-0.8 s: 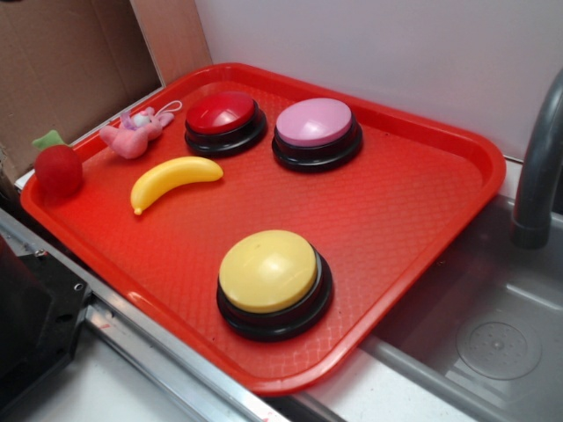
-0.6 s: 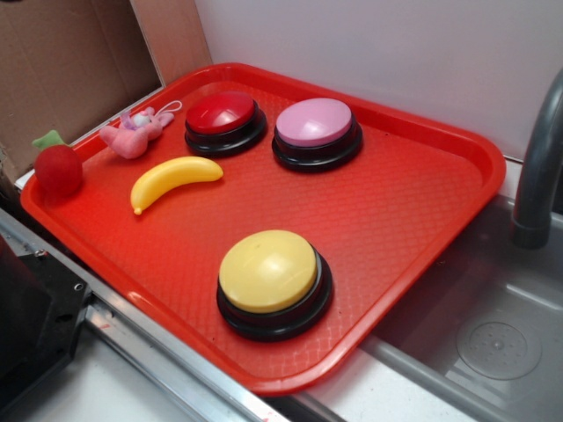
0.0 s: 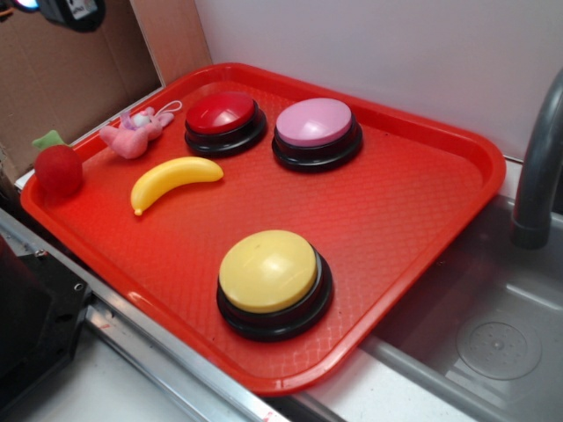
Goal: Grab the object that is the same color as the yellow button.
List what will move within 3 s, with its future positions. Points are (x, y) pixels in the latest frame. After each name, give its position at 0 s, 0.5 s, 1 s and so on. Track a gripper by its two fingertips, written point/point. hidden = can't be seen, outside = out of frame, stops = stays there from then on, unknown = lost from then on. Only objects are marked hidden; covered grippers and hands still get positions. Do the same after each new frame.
robot's right gripper: (39, 11)/(85, 23) (96, 58)/(142, 70) (125, 101)/(170, 114) (141, 146)/(185, 166) (149, 165)/(194, 188) (159, 179)/(203, 199) (167, 184)/(197, 197)

